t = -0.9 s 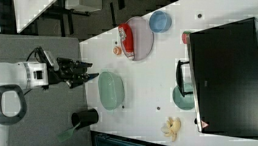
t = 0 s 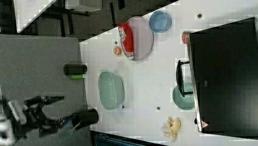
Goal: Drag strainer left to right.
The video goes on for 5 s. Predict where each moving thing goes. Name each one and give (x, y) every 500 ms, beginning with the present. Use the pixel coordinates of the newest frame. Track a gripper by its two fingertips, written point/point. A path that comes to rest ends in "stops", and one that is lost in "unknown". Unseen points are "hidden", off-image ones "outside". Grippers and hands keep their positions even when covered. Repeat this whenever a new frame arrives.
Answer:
green oval strainer: (111, 90) (111, 90) (111, 90) (111, 90) (111, 90) (112, 90) (116, 91) (119, 91) (126, 89) (135, 88) (143, 86)
black robot gripper: (64, 98)/(76, 115) (78, 94)/(85, 110) (91, 90)/(95, 104) (101, 87)/(103, 101) (109, 83)/(111, 98) (116, 81)/(117, 97) (119, 80)/(121, 97) (123, 80)/(124, 97) (131, 78)/(132, 96) (141, 76)/(142, 94) (150, 74)/(151, 93)

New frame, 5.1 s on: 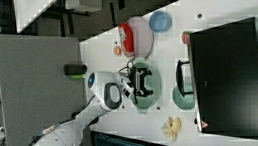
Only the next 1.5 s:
green oval strainer: (145, 86) (150, 86) (155, 87) (154, 87)
black robot gripper: (152, 74)/(153, 92) (158, 74)/(160, 93) (162, 75)/(163, 94) (128, 82)/(133, 100)

